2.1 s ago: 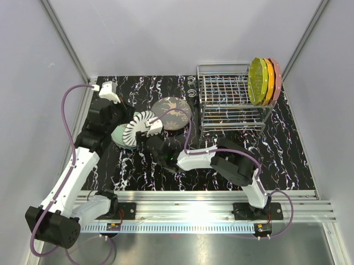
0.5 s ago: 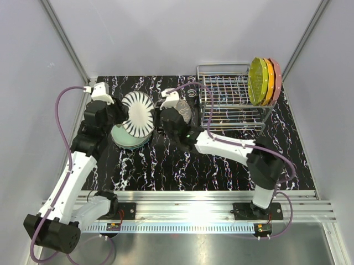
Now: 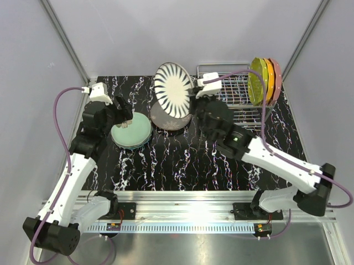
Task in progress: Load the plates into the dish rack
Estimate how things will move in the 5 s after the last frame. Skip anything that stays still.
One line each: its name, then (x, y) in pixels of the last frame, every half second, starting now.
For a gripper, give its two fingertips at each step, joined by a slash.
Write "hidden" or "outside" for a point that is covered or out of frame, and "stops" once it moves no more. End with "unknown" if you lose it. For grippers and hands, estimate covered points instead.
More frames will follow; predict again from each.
black-and-white striped plate: (174, 90) (221, 78) (241, 76) (254, 75) hidden hidden hidden hidden (252, 81) stops
robot's left gripper: (114, 110)/(130, 106) (113, 110)/(132, 106) (116, 111)/(135, 107) (116, 111)/(135, 107) (116, 111)/(135, 107) (116, 111)/(135, 107) (117, 111)/(136, 107) (117, 111)/(136, 107) (118, 111)/(137, 108) (119, 111)/(137, 108) (126, 114)/(144, 113)
robot's right gripper: (191, 89)/(192, 89) (236, 77)/(237, 77) (259, 73)/(260, 72) (263, 71)/(264, 71) (264, 73)/(265, 73) (262, 78)/(263, 78) (263, 79)/(264, 79) (261, 79)/(264, 79) (258, 77)/(265, 77) (263, 73)/(281, 75) (270, 98)/(287, 103)

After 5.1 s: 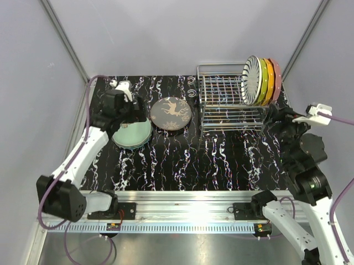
robot's left gripper: (129, 115)/(147, 114) (145, 132)/(158, 137) (145, 135)/(153, 138) (147, 136)/(150, 137) (150, 135)/(150, 136) (142, 132)/(155, 136) (144, 133)/(156, 137) (150, 136)/(152, 137) (153, 136)/(155, 137) (152, 132)/(153, 133) (139, 119)/(139, 119)
robot's right gripper: (270, 103)/(286, 108) (261, 126)/(270, 129) (262, 127)/(268, 129) (261, 128)/(267, 129) (262, 128)/(268, 129) (262, 128)/(268, 129) (261, 128)/(268, 129) (262, 128)/(268, 129) (262, 128)/(268, 129) (260, 128)/(266, 129) (238, 126)/(246, 126)

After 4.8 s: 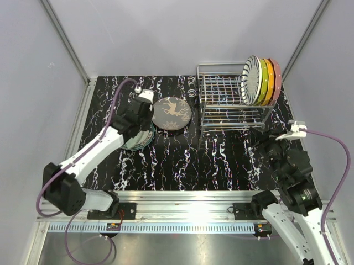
mint green plate: (134, 131) (131, 130) (130, 130) (130, 129) (130, 127) (131, 124) (134, 123) (139, 124) (146, 123) (178, 102) (214, 82)
robot's left gripper: (146, 122)/(146, 122) (133, 118)/(133, 118) (131, 118)/(131, 118) (129, 118)/(129, 118) (128, 117)/(128, 117) (130, 115)/(130, 115) (132, 115)/(132, 115) (129, 114)/(137, 113) (124, 114)/(139, 111) stops
robot's right gripper: (250, 127)/(257, 128) (223, 126)/(231, 124) (165, 145)/(175, 138) (132, 143)/(144, 135) (127, 143)/(141, 136) (132, 136)/(141, 132) (141, 131)/(143, 130) (148, 128)/(149, 128) (158, 121)/(159, 121) (180, 98)/(181, 98) (226, 77)/(228, 77)

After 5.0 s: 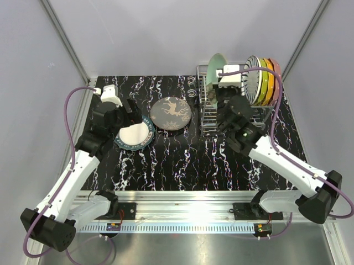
mint green plate: (218, 81) (246, 77) hidden hidden hidden hidden (243, 81) stops
robot's left gripper: (121, 114)/(141, 110) (121, 114)/(141, 110) (121, 114)/(141, 111) (122, 115)/(141, 111) (122, 115)/(141, 111) (122, 115)/(142, 111) (123, 115)/(142, 111) (124, 115)/(143, 112) (129, 117)/(148, 115) (135, 125)/(152, 126) (144, 134)/(156, 138)
robot's right gripper: (229, 76)/(231, 76) (254, 69)/(256, 69) (255, 68)/(257, 68) (256, 67)/(258, 67) (251, 69)/(253, 69) (250, 70)/(254, 69) (248, 68)/(257, 67) (258, 61)/(271, 61) (260, 87)/(266, 87) (258, 114)/(261, 115) (256, 119)/(259, 120)

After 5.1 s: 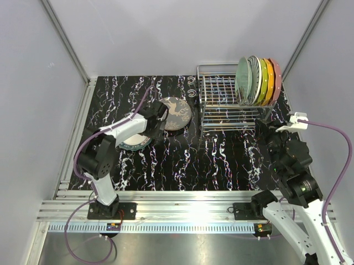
white plate with lettered teal rim: (134, 132) (134, 132) (134, 132) (133, 130) (132, 128) (130, 126) (131, 125) (134, 124) (137, 123) (135, 122) (133, 127)
robot's left gripper: (144, 135)/(156, 139) (149, 137)/(152, 138) (151, 137)/(151, 137) (148, 125)/(148, 125) (140, 121)/(140, 121) (136, 117)/(136, 117) (134, 116)/(134, 116) (136, 114)/(136, 114) stops
robot's right gripper: (255, 119)/(259, 120) (255, 119)/(258, 120) (255, 120)/(258, 120) (250, 120)/(256, 120) (229, 124)/(234, 123) (197, 133)/(202, 130) (149, 143)/(159, 137) (132, 139)/(144, 133) (131, 132)/(145, 127) (136, 130)/(142, 128) (141, 129)/(143, 128)

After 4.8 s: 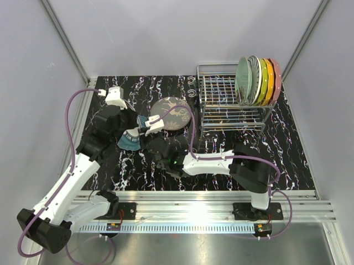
white plate with lettered teal rim: (131, 121) (138, 139) (152, 143) (170, 137) (189, 131) (187, 131) (185, 132) (181, 133) (178, 134) (184, 129) (196, 104)
robot's left gripper: (136, 113)/(136, 113) (134, 113)/(139, 113) (129, 113)/(140, 112) (137, 115)/(151, 115) (161, 122)/(173, 126) (171, 122)/(172, 123) (167, 121)/(168, 121) (163, 116)/(163, 116) (162, 114)/(163, 114) (157, 117)/(164, 119) (148, 114)/(159, 115)
robot's right gripper: (139, 129)/(142, 128) (147, 130)/(148, 130) (154, 131)/(156, 131) (186, 122)/(187, 122) (209, 119)/(210, 120) (213, 120)/(214, 120) (208, 123)/(209, 124) (200, 133)/(202, 133) (198, 137)/(198, 137) (204, 133)/(204, 133) (216, 111)/(216, 111)

